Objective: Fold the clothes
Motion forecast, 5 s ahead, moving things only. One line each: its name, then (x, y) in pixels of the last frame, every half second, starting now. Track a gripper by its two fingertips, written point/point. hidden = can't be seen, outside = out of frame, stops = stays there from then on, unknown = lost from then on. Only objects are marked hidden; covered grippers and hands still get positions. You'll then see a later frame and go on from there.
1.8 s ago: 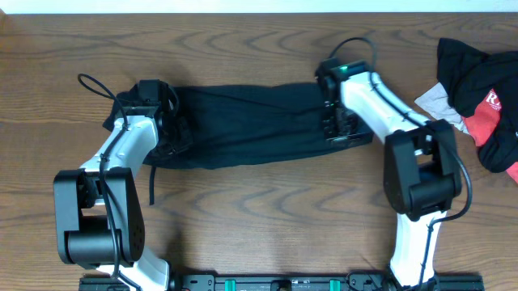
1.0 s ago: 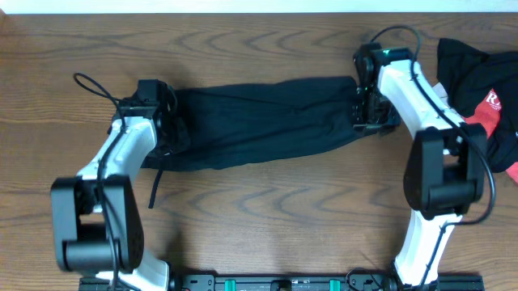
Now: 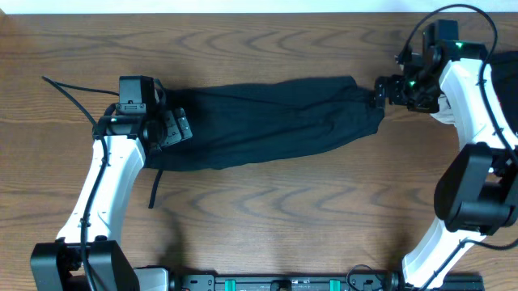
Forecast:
dark drawstring pants: (243, 124) (243, 124) (243, 124) (243, 124) (243, 123) (243, 123) (250, 122) (268, 120) (270, 120) (253, 120) (235, 120)
robot's right gripper: (372, 104)/(408, 108) (362, 113)/(392, 116) (356, 115)/(383, 120) (347, 117)/(372, 124) (342, 118)/(362, 123) (351, 123)/(353, 124) (354, 123)/(356, 124) (385, 116)/(387, 116) (380, 115)/(383, 115) (348, 116)/(351, 116) (323, 116)/(328, 116)

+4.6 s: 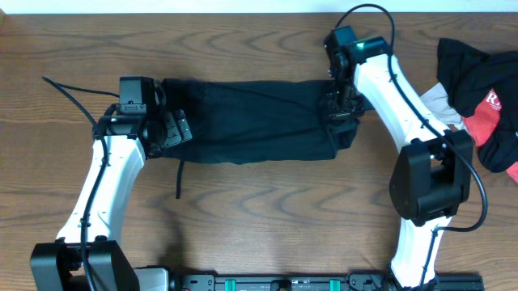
dark drawstring pants: (248, 120) (232, 120) (215, 120) (201, 120) (198, 121) (196, 122) stops
robot's right gripper: (343, 117)/(347, 116) (317, 117)/(321, 116) (287, 126)/(293, 124) (268, 124)/(286, 120) (236, 139)/(268, 127) (214, 125)/(248, 112) (255, 100)/(294, 94) (258, 107)/(291, 104) (269, 110)/(290, 109) (283, 114)/(283, 114) (278, 113)/(278, 113)

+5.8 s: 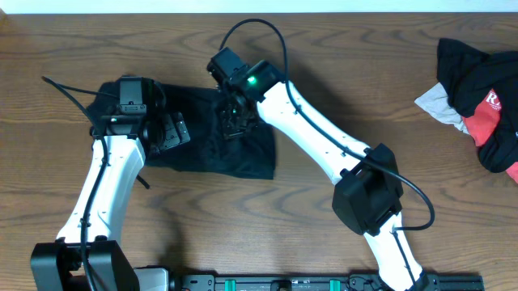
robot's left gripper: (143, 143)/(180, 132) (143, 143)/(180, 132) (142, 143)/(180, 132) (149, 149)/(186, 139) (174, 134)/(202, 130) (218, 121)/(219, 121) (226, 139)/(227, 139) (223, 151)/(224, 151) (207, 138)/(230, 139) (181, 133)/(215, 131) (179, 136)/(213, 133)
robot's right gripper: (233, 132)/(233, 132) (222, 140)/(234, 139) (220, 142)/(249, 139) (260, 80)/(300, 81) (332, 71)/(371, 79) (334, 83)/(372, 90) (333, 84)/(372, 90) (333, 84)/(372, 90) (306, 104)/(339, 105) (253, 144)/(281, 140) (248, 152)/(275, 150)

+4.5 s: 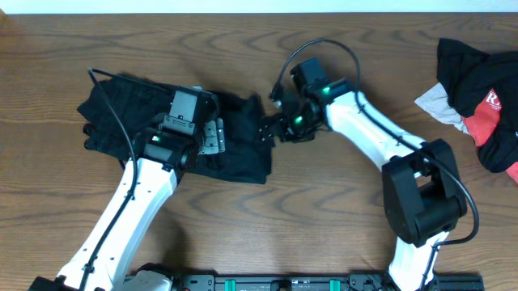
dark drawstring pants: (178, 129) (178, 129) (179, 129) (202, 125) (263, 111) (299, 105) (299, 105) (299, 105) (299, 105) (299, 106) (292, 112)
robot's left gripper: (181, 133)/(215, 131) (179, 136)/(213, 133) (179, 137)/(213, 134) (179, 138)/(212, 136) (179, 136)/(213, 134) (181, 129)/(215, 126) (194, 121)/(225, 120) (201, 95)/(231, 95) (199, 100)/(227, 98) (219, 106)/(225, 106) (218, 121)/(219, 121)
robot's right gripper: (253, 144)/(281, 140) (248, 152)/(275, 150) (260, 154)/(265, 155) (291, 144)/(291, 144) (353, 134)/(353, 134) (393, 106)/(404, 109) (352, 94)/(356, 95) (326, 114)/(327, 114) (321, 123)/(323, 123) stops

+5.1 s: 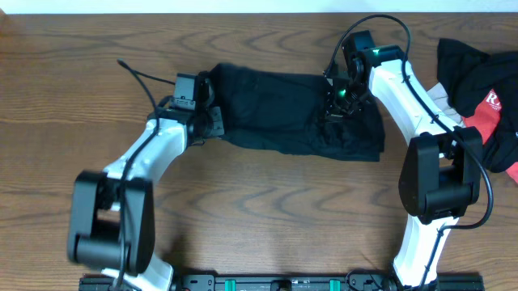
dark drawstring pants: (291, 113) (281, 126) (276, 133) stops
robot's left gripper: (215, 124)/(217, 123) (201, 160)/(218, 154) (196, 165)/(229, 153) (197, 162)/(229, 152) (197, 162)/(229, 152) (196, 157)/(229, 149) (189, 150)/(225, 143) (165, 137)/(202, 132) (164, 143)/(198, 135) (170, 148)/(202, 141) (166, 141)/(198, 135)
robot's right gripper: (320, 120)/(323, 120) (321, 114)/(323, 114) (330, 106)/(332, 107) (309, 140)/(311, 142) (297, 149)/(300, 151) (300, 120)/(308, 123) (291, 142)/(299, 145) (290, 134)/(312, 140) (302, 125)/(331, 126) (307, 128)/(338, 129) (310, 133)/(342, 133)

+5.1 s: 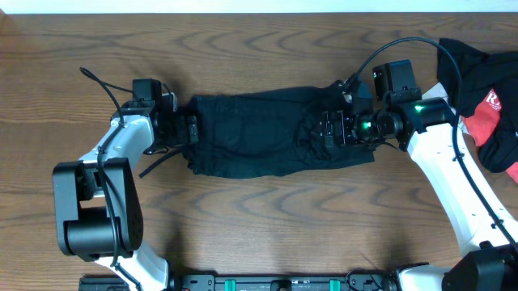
dark drawstring pants: (277, 132) (277, 132) (280, 133) (283, 136) (287, 137) (295, 136) (299, 135) (281, 136) (268, 131) (273, 127) (285, 129)
robot's left gripper: (163, 140)/(196, 134) (167, 132)/(198, 127) (181, 147)/(210, 140) (186, 147)/(214, 143) (191, 153)/(218, 149) (207, 149)/(234, 148) (220, 148)/(221, 148) (199, 146)/(200, 146) (189, 125)/(191, 125) (220, 115)/(221, 115) (260, 116)/(262, 116)
robot's right gripper: (310, 133)/(342, 133) (311, 135)/(344, 136) (311, 135)/(344, 136) (311, 136)/(344, 136) (311, 134)/(343, 134) (309, 138)/(341, 139) (311, 138)/(343, 139) (313, 138)/(346, 138) (319, 136)/(354, 136) (358, 123)/(395, 131) (369, 128)/(405, 139)

